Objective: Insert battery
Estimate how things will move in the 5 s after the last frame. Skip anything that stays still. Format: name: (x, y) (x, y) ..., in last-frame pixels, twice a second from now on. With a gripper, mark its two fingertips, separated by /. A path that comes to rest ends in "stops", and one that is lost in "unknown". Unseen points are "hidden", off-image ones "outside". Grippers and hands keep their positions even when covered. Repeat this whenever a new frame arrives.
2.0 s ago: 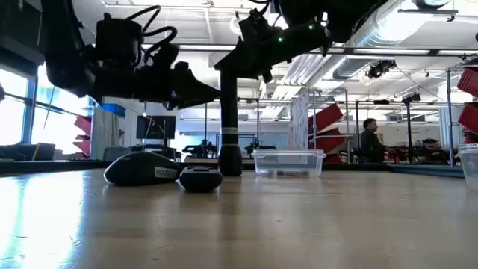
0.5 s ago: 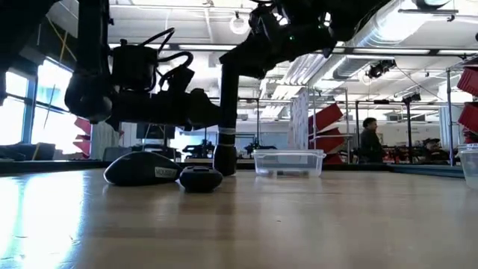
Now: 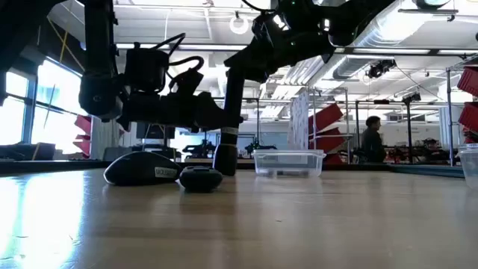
black flashlight body: (230, 123) (231, 123) (232, 123) (228, 122) (217, 122) (212, 120) (215, 118) stops
black flashlight tail cap: (236, 63) (235, 61) (245, 118) (254, 173) (258, 173) stops
left gripper: (243, 120)/(238, 122) (243, 118)/(240, 120) (244, 118)/(240, 120) (240, 118)/(236, 121) (229, 118)/(225, 120) (224, 116)/(221, 119) (227, 113)/(226, 119) stops
right gripper: (223, 62)/(227, 67) (223, 60)/(226, 64) (226, 50)/(233, 48) (234, 50)/(240, 46) (249, 72)/(252, 67) (261, 111)/(264, 118) (252, 157)/(257, 155) (249, 166)/(250, 163) (247, 168)/(245, 163) (248, 177)/(246, 170) (247, 175)/(246, 171)

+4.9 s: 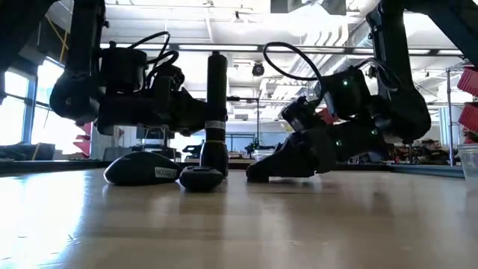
black flashlight body: (215, 117) (215, 117) (215, 117) (215, 117) (214, 116) (213, 114) (216, 113) (221, 113) (226, 114) stops
black flashlight tail cap: (258, 173) (257, 173) (256, 173) (253, 161) (242, 114) (227, 50) (222, 27) (225, 32) (227, 36) stops
left gripper: (227, 113)/(226, 119) (227, 113)/(226, 119) (227, 113)/(226, 119) (227, 113)/(226, 119) (226, 111)/(227, 117) (225, 107)/(228, 114) (228, 106)/(231, 113) (232, 106)/(235, 112) (237, 105)/(240, 112) (239, 96)/(241, 104) (240, 85)/(240, 95)
right gripper: (247, 175)/(246, 170) (245, 176)/(245, 172) (245, 176)/(244, 172) (242, 163)/(241, 160) (230, 115)/(231, 116) (214, 47)/(216, 54) (210, 22)/(211, 33) (214, 25)/(212, 38) (217, 29)/(213, 42) (218, 32)/(213, 46) (217, 35)/(214, 49)

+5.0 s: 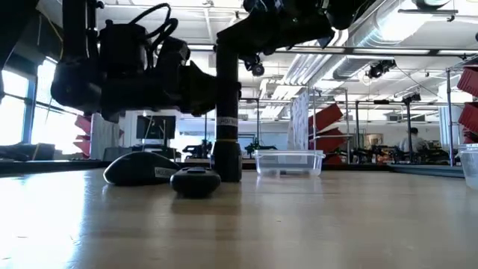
black flashlight body: (227, 115) (227, 115) (229, 115) (232, 115) (235, 115) (239, 114) (242, 114) (246, 116) (249, 119) (249, 122) (247, 124)
black flashlight tail cap: (228, 40) (228, 40) (226, 42) (233, 40) (238, 39) (243, 37) (246, 38) (242, 46) (239, 55) (240, 61) (244, 65)
left gripper: (240, 85)/(240, 95) (236, 75)/(235, 85) (236, 75)/(235, 85) (240, 75)/(239, 84) (245, 73)/(243, 83) (250, 71)/(248, 82) (253, 71)/(251, 82) (252, 77)/(250, 86) (251, 83)/(248, 90) (251, 88)/(248, 94) (252, 91)/(249, 97)
right gripper: (217, 35)/(214, 49) (218, 35)/(214, 49) (216, 37)/(212, 50) (225, 33)/(217, 47) (231, 31)/(221, 43) (237, 29)/(226, 40) (241, 29)/(228, 39) (234, 39)/(224, 50) (228, 50)/(224, 60) (225, 61)/(229, 65) (228, 70)/(235, 70)

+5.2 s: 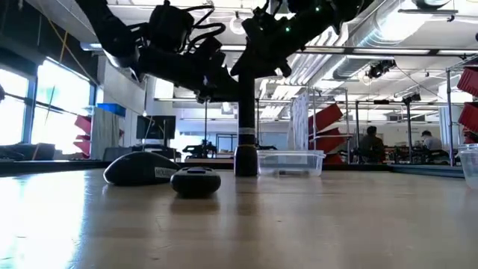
black flashlight tail cap: (246, 66) (245, 64) (244, 61) (243, 59) (243, 58) (244, 58) stops
right gripper: (230, 73)/(238, 72) (232, 67)/(238, 68) (234, 61)/(239, 64) (239, 51)/(244, 54) (236, 52)/(241, 56) (232, 59)/(237, 61) (232, 57)/(237, 61) (230, 52)/(234, 61) (231, 49)/(234, 60) (235, 50)/(238, 60) (235, 54)/(239, 61)

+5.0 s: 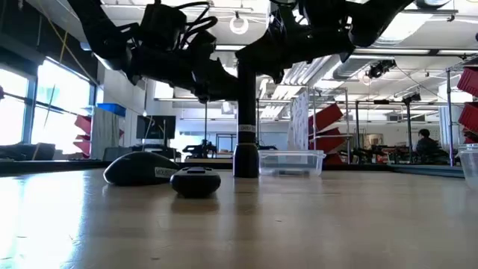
black flashlight body: (246, 121) (247, 121) (251, 120) (255, 120) (259, 118) (266, 116) (272, 115) stops
black flashlight tail cap: (247, 56) (250, 55) (252, 55) (255, 54) (259, 51) (266, 46) (274, 41) (276, 40) (275, 41) (272, 43) (271, 43)
left gripper: (252, 89)/(249, 95) (251, 85)/(245, 94) (255, 85)/(248, 94) (260, 79)/(254, 88) (264, 75)/(259, 84) (276, 83)/(275, 92) (287, 86)/(293, 94) (290, 82)/(296, 89) (286, 80)/(290, 88) (266, 99)/(259, 105) (274, 131)/(266, 137)
right gripper: (235, 54)/(239, 61) (240, 49)/(239, 60) (243, 49)/(239, 61) (247, 47)/(242, 59) (254, 42)/(245, 55) (263, 36)/(250, 50) (272, 29)/(257, 43) (277, 27)/(261, 37) (273, 30)/(259, 41) (270, 31)/(255, 44) (269, 32)/(254, 45)

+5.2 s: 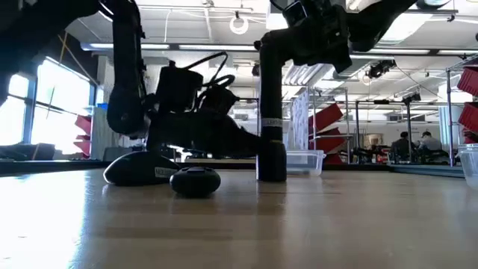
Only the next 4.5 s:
black flashlight tail cap: (271, 43) (273, 42) (274, 42) (274, 43) (275, 46) (278, 48) (279, 49) (279, 49) (272, 51) (265, 58)
left gripper: (278, 144)/(269, 149) (281, 142)/(276, 146) (290, 152)/(281, 154) (302, 172)/(286, 169) (299, 177)/(290, 173) (294, 177)/(294, 173) (294, 177)/(294, 173) (294, 177)/(295, 173) (294, 177)/(296, 173) (285, 177)/(287, 173)
right gripper: (269, 32)/(254, 45) (270, 32)/(256, 44) (271, 32)/(256, 44) (271, 32)/(256, 44) (270, 36)/(258, 47) (273, 39)/(262, 50) (275, 40)/(264, 51) (273, 40)/(262, 52) (264, 43)/(256, 56) (255, 52)/(252, 64)

